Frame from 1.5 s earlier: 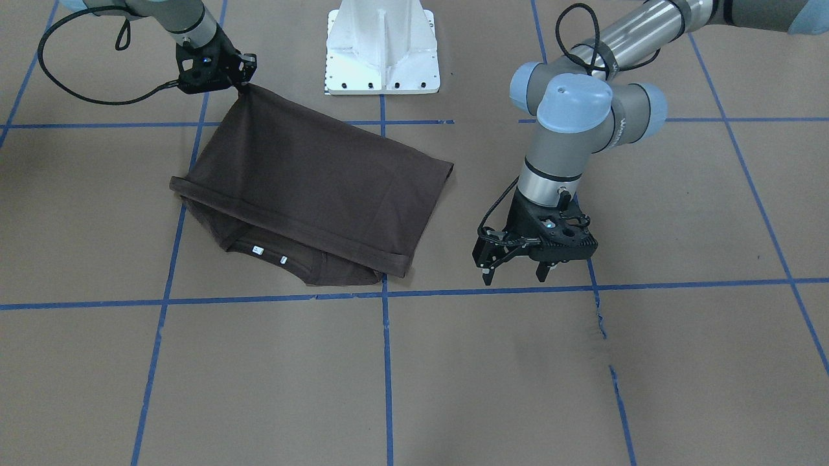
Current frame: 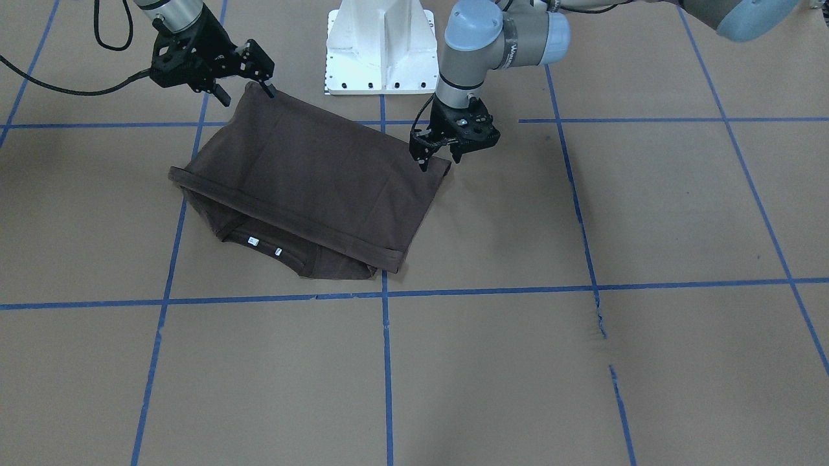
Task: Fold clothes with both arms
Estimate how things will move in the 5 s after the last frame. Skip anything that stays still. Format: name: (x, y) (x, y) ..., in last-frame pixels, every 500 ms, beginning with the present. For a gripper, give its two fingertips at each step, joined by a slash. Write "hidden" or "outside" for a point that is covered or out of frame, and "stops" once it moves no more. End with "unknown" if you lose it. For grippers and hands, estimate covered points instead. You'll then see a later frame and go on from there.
dark brown T-shirt: (308, 188) (308, 188) (310, 189) (312, 191) (341, 219) (372, 249) (380, 263) (380, 269) stops
robot's left gripper: (454, 163)/(423, 170) (453, 166)/(426, 174) (437, 164)/(435, 164) (442, 169)/(440, 170) (476, 218)/(474, 219) (488, 314)/(486, 314) (468, 361)/(465, 361) (476, 371)/(451, 373) (508, 340)/(458, 340) (544, 271)/(495, 267) (554, 225)/(504, 217)
robot's right gripper: (273, 96)/(232, 105) (274, 96)/(233, 104) (274, 98)/(233, 106) (274, 99)/(232, 107) (273, 100)/(232, 108) (276, 111)/(234, 118) (283, 118)/(242, 125) (280, 124)/(238, 131) (281, 149)/(235, 155) (308, 178)/(261, 182) (337, 178)/(293, 182)

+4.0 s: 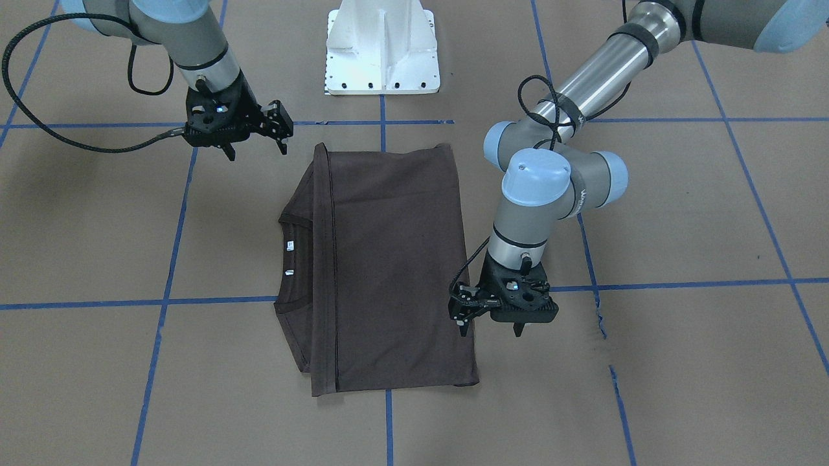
robot's left gripper: (511, 337)/(462, 336) (546, 266)/(496, 261) (554, 225)/(504, 217) (553, 223)/(504, 215) (553, 223)/(503, 215) (551, 223)/(502, 216) (549, 223)/(500, 216) (548, 223)/(499, 216) (548, 222)/(499, 216) (540, 219)/(492, 212) (539, 218)/(491, 212)
robot's right gripper: (283, 151)/(236, 157) (311, 179)/(264, 183) (337, 177)/(294, 182) (334, 174)/(291, 177) (331, 175)/(289, 177) (331, 175)/(289, 178) (327, 175)/(285, 177) (321, 178)/(278, 179) (303, 182)/(259, 182) (275, 180)/(230, 182) (321, 183)/(276, 188)

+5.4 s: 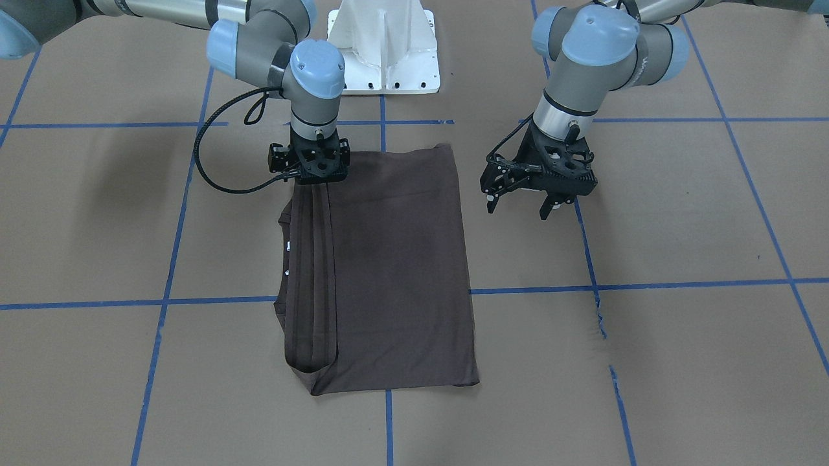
robot's left gripper: (539, 218)/(491, 212) (539, 218)/(491, 212) (539, 219)/(491, 212) (539, 219)/(491, 213) (539, 218)/(491, 212) (530, 206)/(483, 203) (494, 169)/(456, 176) (461, 136)/(429, 147) (454, 136)/(425, 147) (455, 142)/(427, 153) (454, 146)/(426, 157)
robot's right gripper: (329, 175)/(287, 179) (326, 176)/(284, 179) (320, 178)/(278, 181) (298, 187)/(254, 189) (276, 188)/(228, 191) (312, 187)/(263, 193) (322, 166)/(273, 175) stops

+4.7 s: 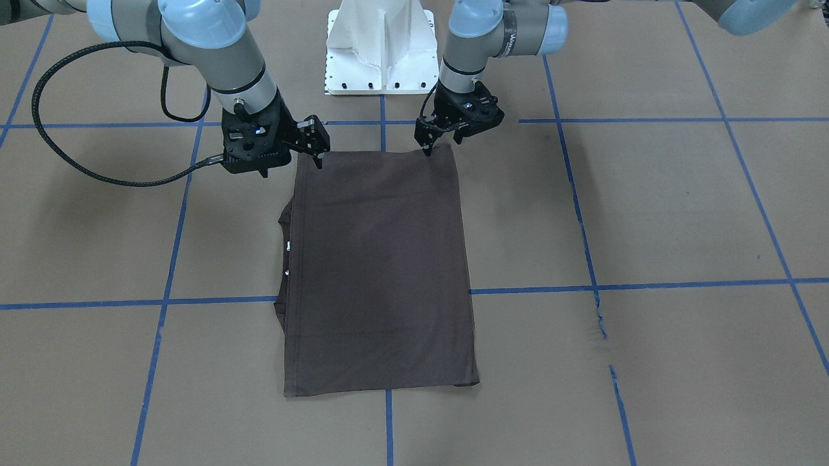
robot's left gripper: (455, 144)/(427, 155) (454, 148)/(426, 159) (449, 153)/(430, 160) (442, 156)/(438, 158) stops
robot's right gripper: (318, 166)/(269, 174) (318, 166)/(269, 174) (318, 166)/(269, 174) (318, 164)/(268, 173) (315, 163)/(266, 170) (321, 158)/(277, 152) (330, 154)/(293, 143) (334, 164)/(298, 149) (335, 171)/(299, 157) stops

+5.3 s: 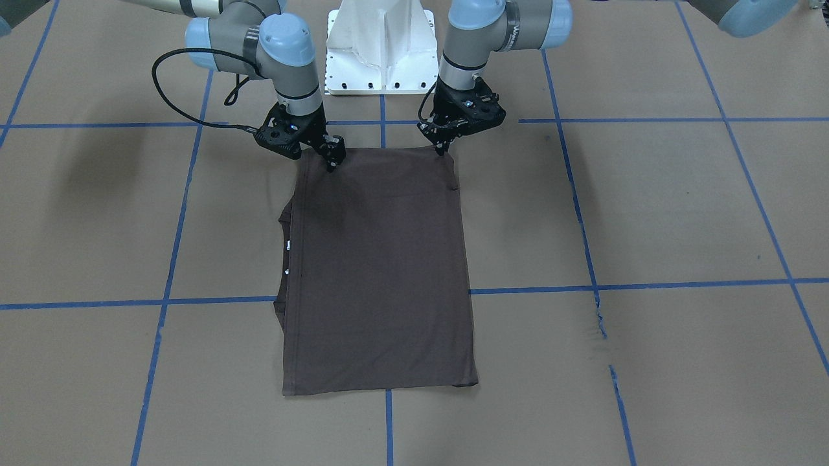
dark brown T-shirt: (377, 272) (377, 272) (377, 272) (379, 262) (383, 241) (386, 221) (389, 226) (392, 241) (392, 254) (390, 264) (387, 275)
robot's left gripper: (441, 154)/(440, 154) (441, 155)/(440, 155) (441, 154)/(440, 155) (440, 154)/(440, 155) (446, 139)/(445, 139) (441, 100)/(440, 100) (439, 90)/(438, 90) (457, 133)/(456, 133) (459, 192)/(458, 192) (461, 251)/(459, 252) (533, 333)/(503, 340)
robot's right gripper: (331, 170)/(299, 157) (329, 169)/(307, 161) (332, 167)/(320, 163) (329, 168)/(327, 167) (329, 155)/(327, 154) (332, 123)/(329, 122) (332, 138)/(330, 137) (344, 182)/(341, 181) (352, 225)/(349, 224) (353, 275)/(350, 274) (335, 357)/(306, 344)

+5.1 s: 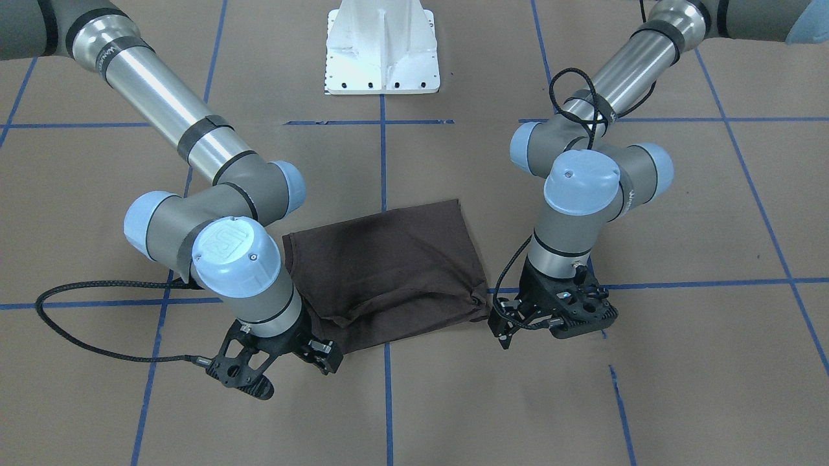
robot's left gripper: (546, 336)/(507, 345) (581, 317)/(532, 320) (718, 279)/(663, 271) outside/(814, 219) outside outside outside outside outside outside outside
robot's right gripper: (326, 367)/(289, 352) (242, 386)/(189, 373) (68, 334)/(6, 335) outside outside outside outside outside outside stops

